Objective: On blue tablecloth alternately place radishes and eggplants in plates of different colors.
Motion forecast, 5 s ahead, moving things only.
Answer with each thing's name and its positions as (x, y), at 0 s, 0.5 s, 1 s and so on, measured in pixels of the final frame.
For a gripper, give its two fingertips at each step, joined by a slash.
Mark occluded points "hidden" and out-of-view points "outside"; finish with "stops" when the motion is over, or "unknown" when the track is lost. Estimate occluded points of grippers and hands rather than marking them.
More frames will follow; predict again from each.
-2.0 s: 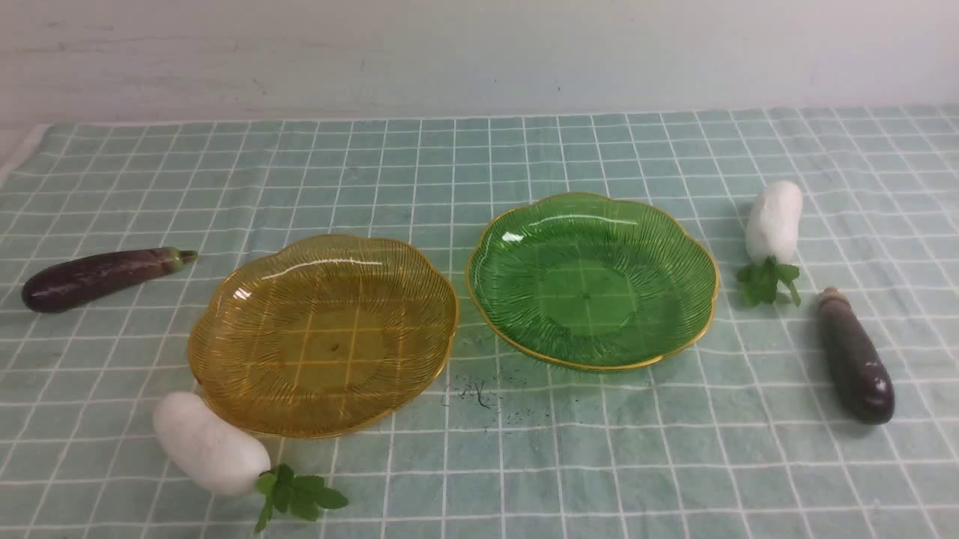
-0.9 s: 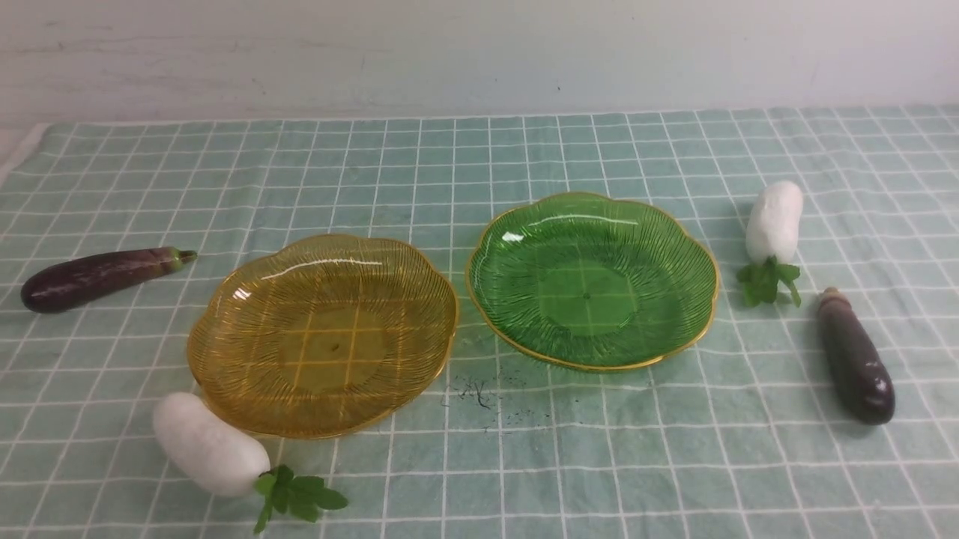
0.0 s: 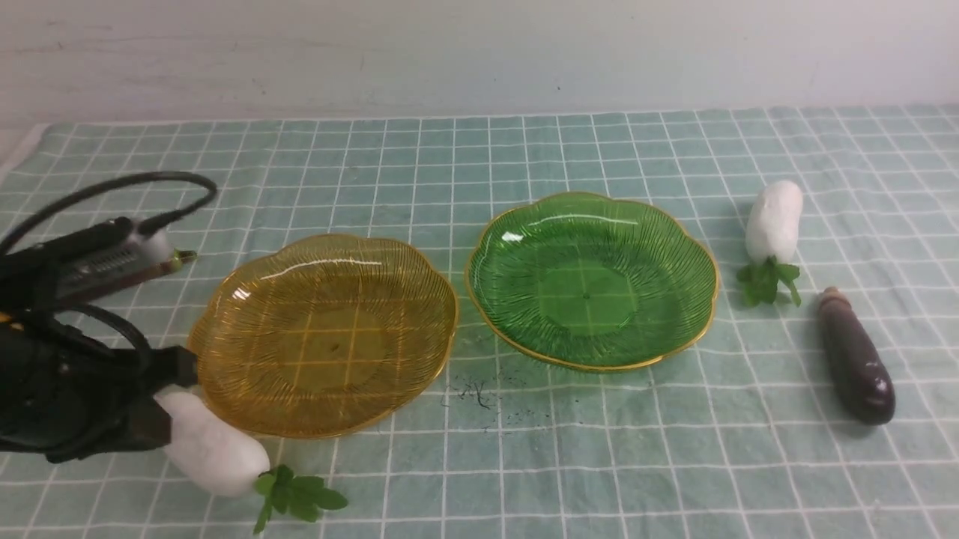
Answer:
white radish with green leaves: (228, 457) (228, 457) (228, 457) (217, 457) (222, 457) (214, 481) (244, 335) (295, 317) (289, 331) (298, 329) (307, 327)
white radish with green leaves: (773, 238) (773, 238) (773, 238) (773, 238) (773, 238) (773, 238) (773, 238) (773, 238) (773, 238) (661, 217) (550, 196)
robot's left gripper: (166, 433)/(169, 432) (93, 367)/(112, 356) (128, 435)/(188, 389) (134, 439)/(192, 393) (153, 437)/(199, 393) (154, 449)/(192, 418) (185, 281)/(227, 261) (253, 265)/(290, 250) (235, 269)/(278, 256) (107, 224)/(107, 224) (90, 259)/(90, 259)
robot's right gripper: outside outside outside outside outside outside outside (903, 254)/(903, 254) (828, 170)/(851, 173) (752, 220)/(807, 232) (670, 56)/(713, 70)

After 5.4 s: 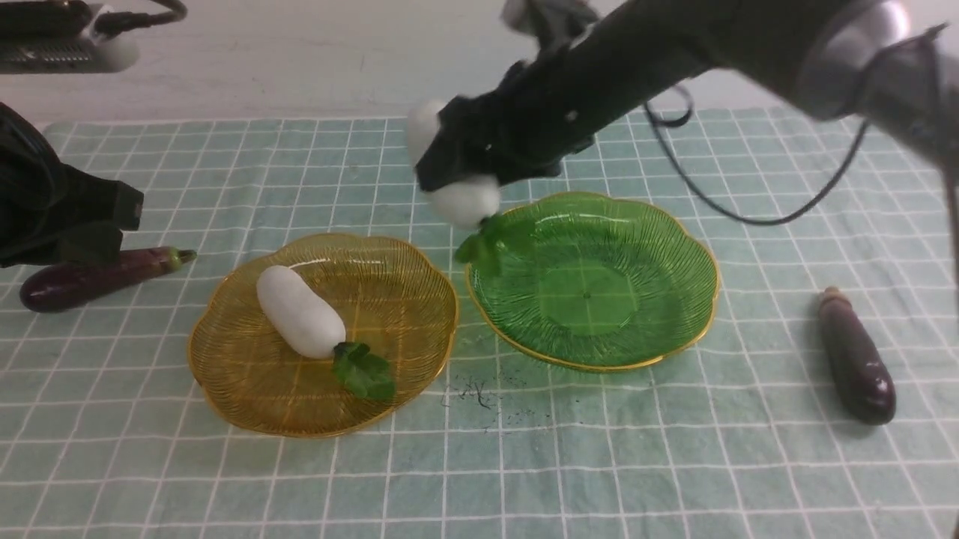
white radish with green leaves: (315, 325) (303, 327) stops
white radish with green leaves: (460, 180) (423, 233) (385, 286) (372, 307) stops
purple eggplant with green stem: (100, 279) (100, 279) (100, 279) (100, 279) (100, 279) (100, 280) (171, 184) (441, 175) (584, 255) (585, 291) (588, 299)
dark eggplant with brown stem: (856, 359) (856, 359) (856, 359) (856, 359) (856, 359) (856, 359) (856, 359) (856, 359) (856, 359) (856, 359) (764, 274)
robot's left gripper: (109, 244)/(109, 244) (115, 250)/(115, 250) (32, 251)/(34, 251) (30, 180)/(43, 179) (68, 230)/(126, 258) (77, 258)/(132, 287) (100, 214)/(135, 215) (477, 180)/(510, 182) (565, 277)/(610, 279) (538, 238)/(574, 240) (394, 90)/(394, 90)
robot's right gripper: (397, 202)/(441, 200) (352, 271)/(407, 263) (506, 141)/(533, 131) (624, 80)/(624, 80) (600, 129)/(600, 129) (586, 125)/(586, 125) (643, 120)/(643, 120) (909, 110)/(909, 110) (951, 283)/outside (838, 329)/(915, 343) (775, 247)/(809, 258)

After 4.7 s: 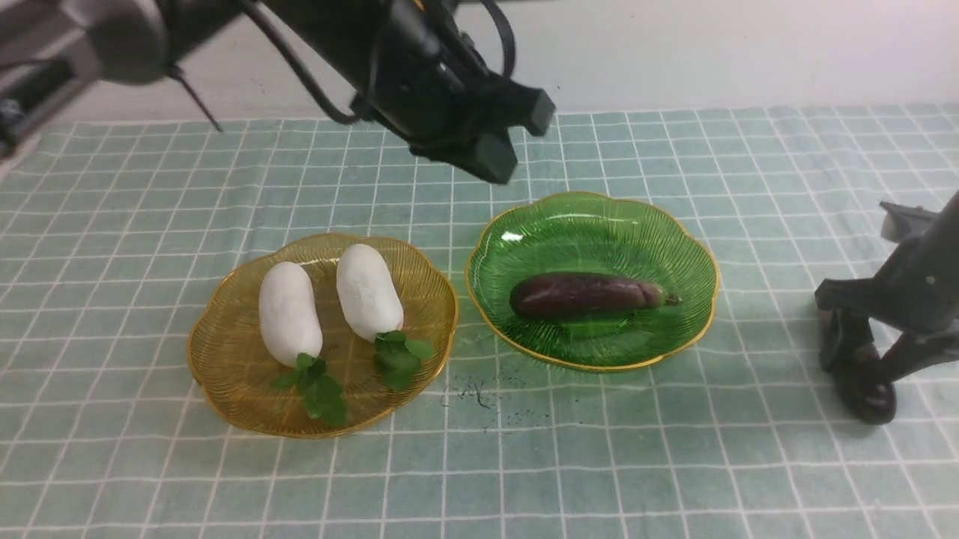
dark eggplant with brown stem: (856, 359) (704, 217) (625, 201) (622, 238) (637, 255) stops
robot's left gripper: (491, 157)/(492, 157) (356, 169)/(356, 169) (310, 308)/(310, 308) (292, 301)/(292, 301) (289, 317)/(289, 317) (301, 261)/(301, 261) (252, 314)/(252, 314) (136, 441)/(136, 441) (97, 440)/(97, 440) outside outside
robot's right gripper: (837, 365)/(878, 372) (685, 176)/(717, 184) (590, 216)/(619, 219) (599, 261)/(647, 266) outside outside outside outside outside stops

